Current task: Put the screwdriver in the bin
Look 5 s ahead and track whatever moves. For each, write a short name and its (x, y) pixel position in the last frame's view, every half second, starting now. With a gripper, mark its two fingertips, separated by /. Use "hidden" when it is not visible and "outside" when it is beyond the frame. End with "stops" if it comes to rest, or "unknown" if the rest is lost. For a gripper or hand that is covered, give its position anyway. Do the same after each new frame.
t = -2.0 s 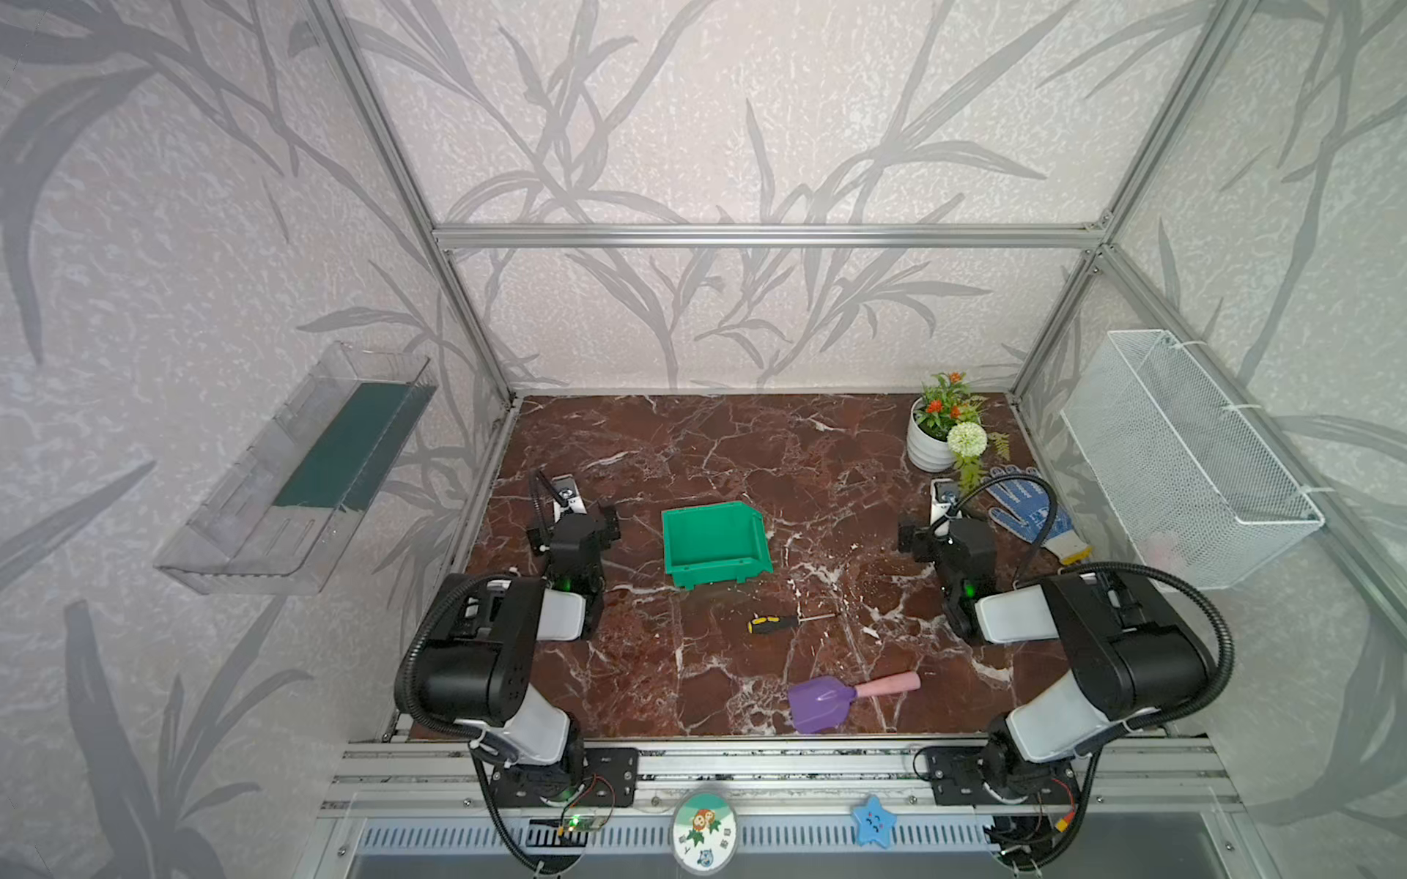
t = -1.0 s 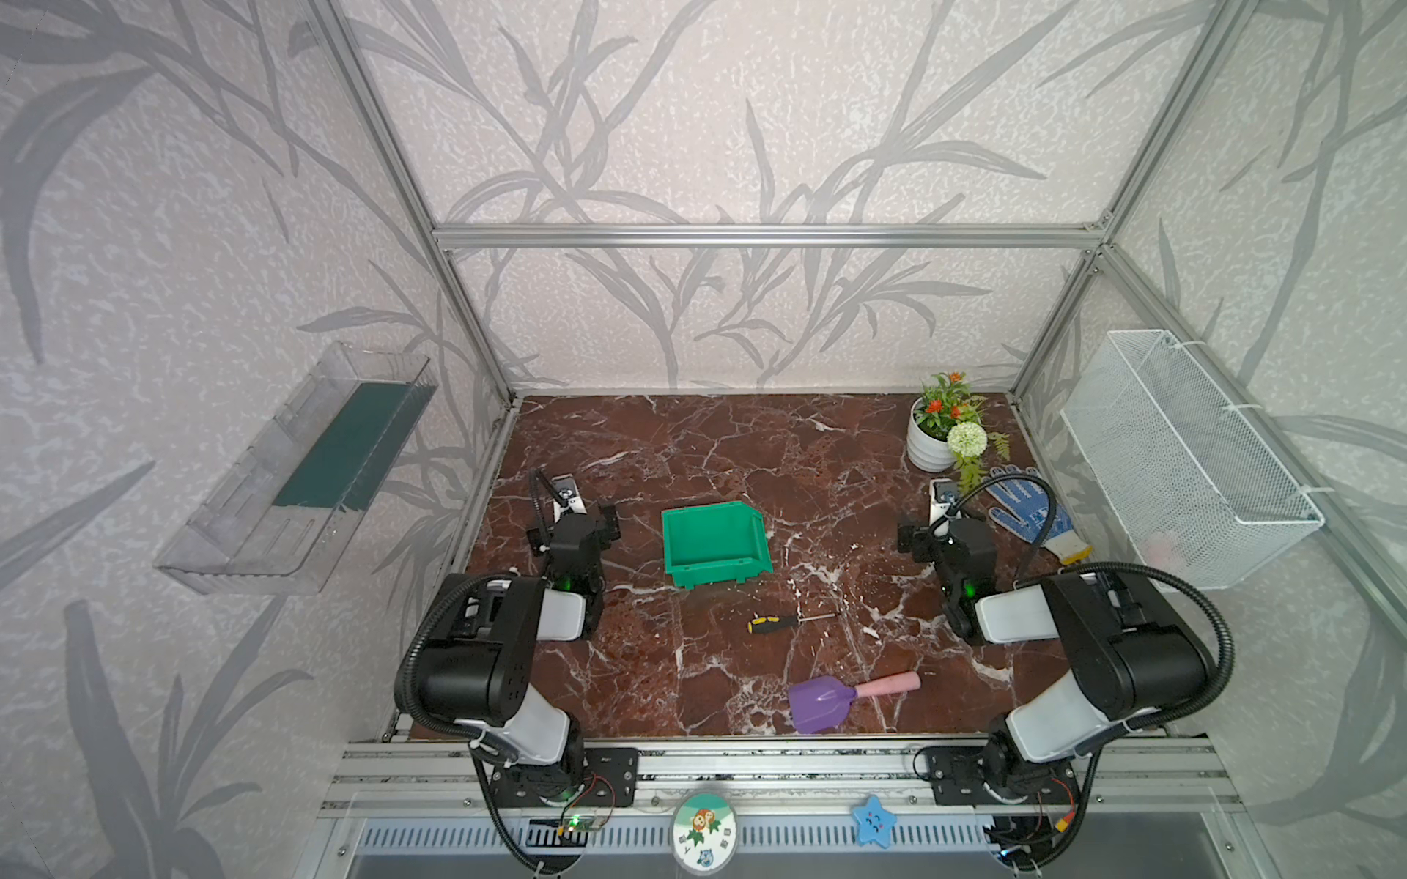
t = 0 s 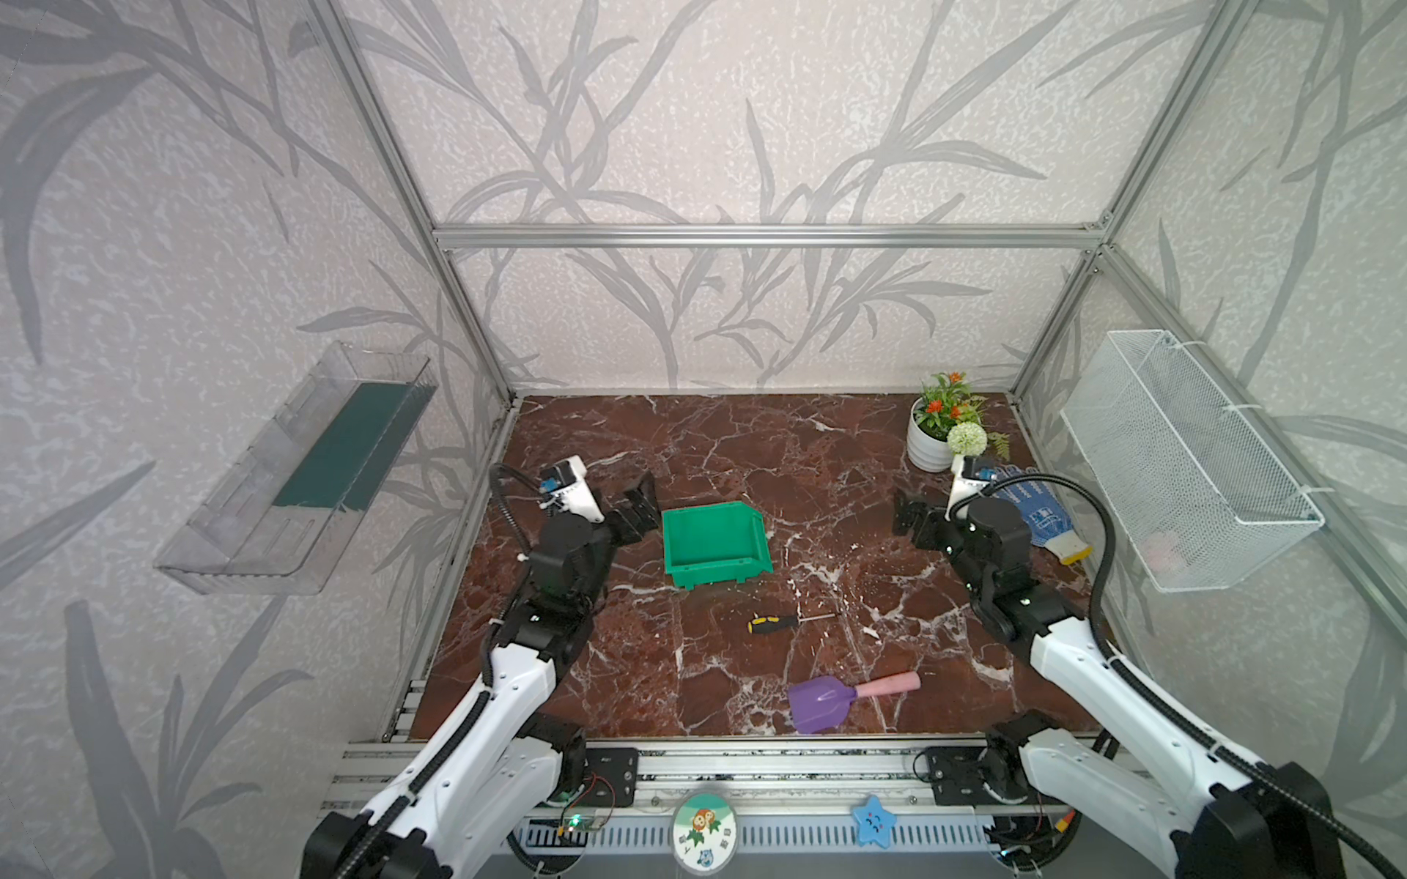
green plastic bin: (717, 543) (717, 543) (723, 554) (732, 541) (740, 528) stops
left gripper: (609, 481)/(648, 472) (664, 514)/(688, 532) (671, 536)/(688, 554) (674, 538)/(693, 557) (677, 540)/(698, 561) (683, 543)/(705, 564) (686, 554)/(709, 571) (680, 566)/(705, 578) (676, 565)/(702, 576) (678, 558)/(705, 571) (691, 547)/(715, 561)
right gripper: (897, 492)/(945, 488) (759, 538)/(772, 514) (752, 563)/(763, 552) (762, 546)/(773, 536) (772, 529)/(783, 519) (781, 545)/(793, 529) (781, 607)/(791, 579) (777, 638)/(780, 614) (784, 629)/(786, 612) (797, 613)/(801, 599) (812, 557)/(817, 545)

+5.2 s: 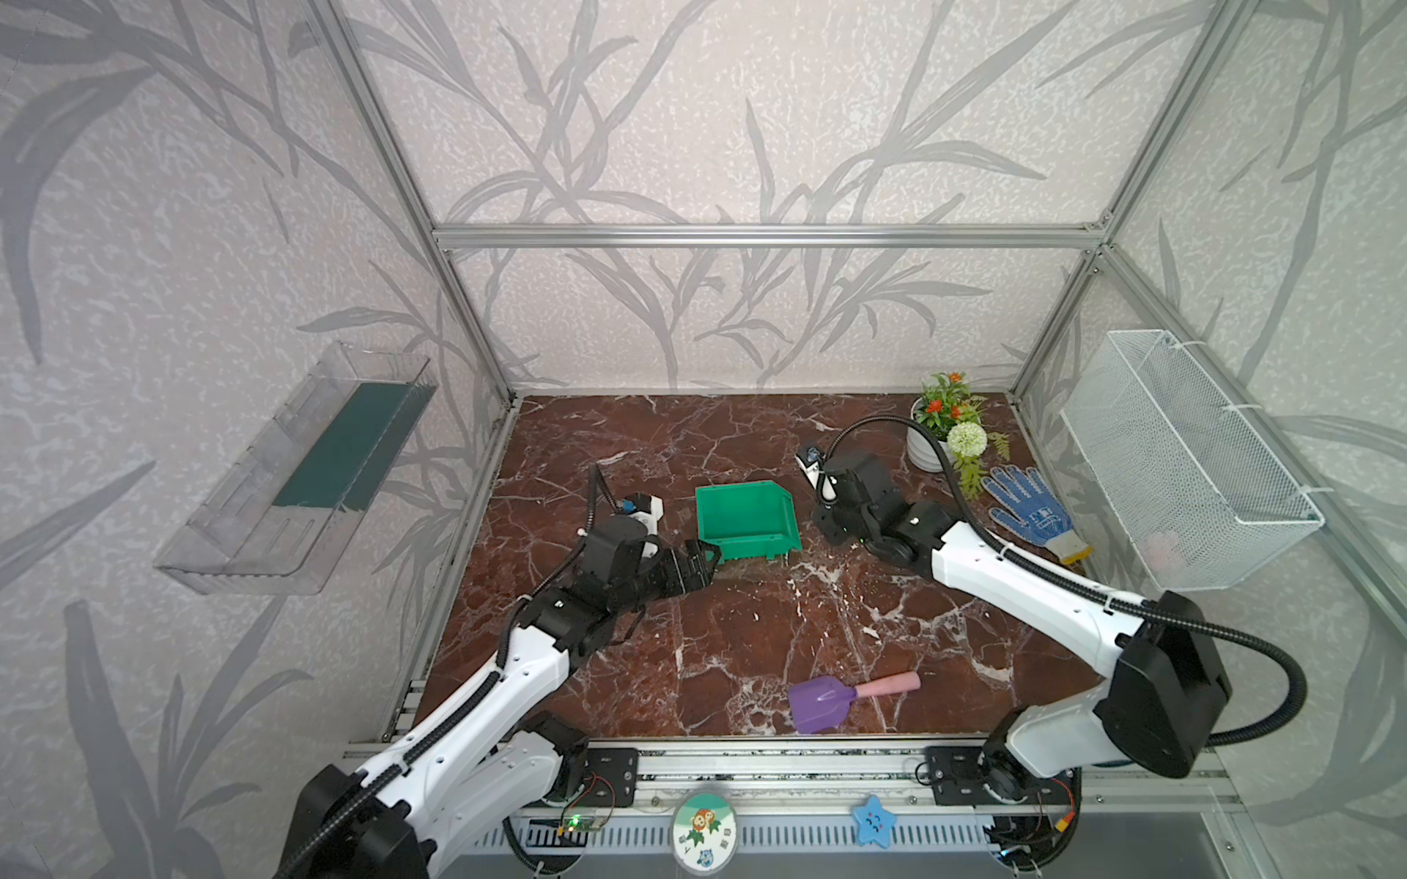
black and yellow screwdriver: hidden (759, 470) (751, 485) (742, 503) (737, 519) stops
left gripper: (699, 541)/(721, 556) (696, 535)/(717, 552) (688, 533)/(710, 549) (680, 531)/(702, 547) (673, 529)/(695, 543) (671, 527)/(693, 541) (669, 525)/(692, 538) (620, 519)/(665, 523) (528, 519)/(613, 503) (529, 528)/(614, 513) (535, 529)/(618, 516)
right gripper: (818, 523)/(824, 512) (776, 492)/(782, 481) (759, 497)/(766, 487) (749, 512)/(756, 503) (742, 523)/(751, 512) (744, 516)/(759, 501) (792, 490)/(815, 473) (874, 489)/(915, 478) (908, 525)/(974, 522) stops

